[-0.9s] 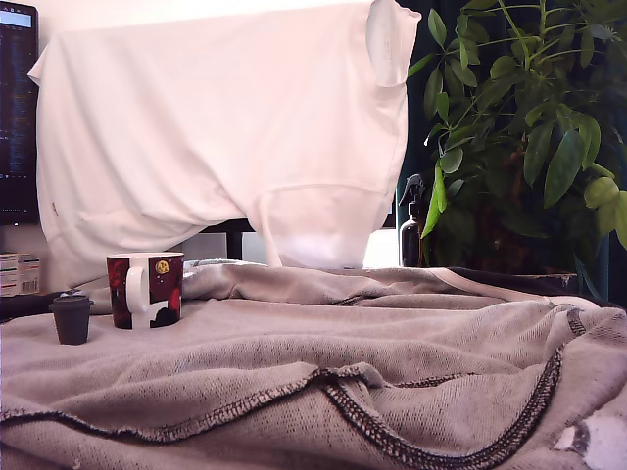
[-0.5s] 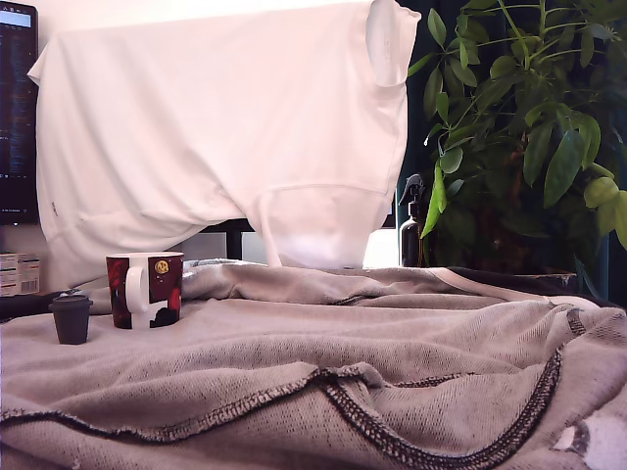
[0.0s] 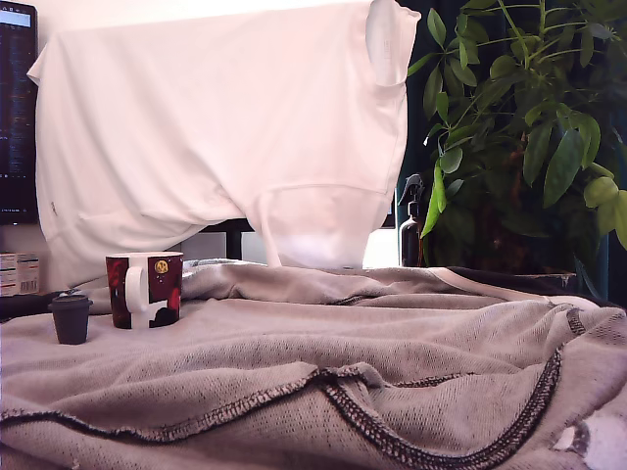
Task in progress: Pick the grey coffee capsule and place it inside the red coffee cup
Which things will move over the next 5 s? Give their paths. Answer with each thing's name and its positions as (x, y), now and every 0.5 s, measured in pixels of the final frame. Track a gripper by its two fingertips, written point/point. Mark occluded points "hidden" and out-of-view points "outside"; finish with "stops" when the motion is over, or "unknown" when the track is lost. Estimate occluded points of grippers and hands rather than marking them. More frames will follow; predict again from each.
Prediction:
grey coffee capsule: (72, 319) (72, 319) (72, 319) (72, 319) (72, 315) (75, 230) (100, 213) (125, 216) hidden hidden hidden
gripper: outside (2, 240)/(26, 235) (27, 298)/(84, 290) (55, 321)/(117, 318) (76, 312)/(106, 311) (77, 230)/(103, 228) (113, 177)/(137, 173) (132, 217)/(154, 213) (134, 238)/(168, 230) (125, 170)/(163, 160) (27, 64)/(44, 61)

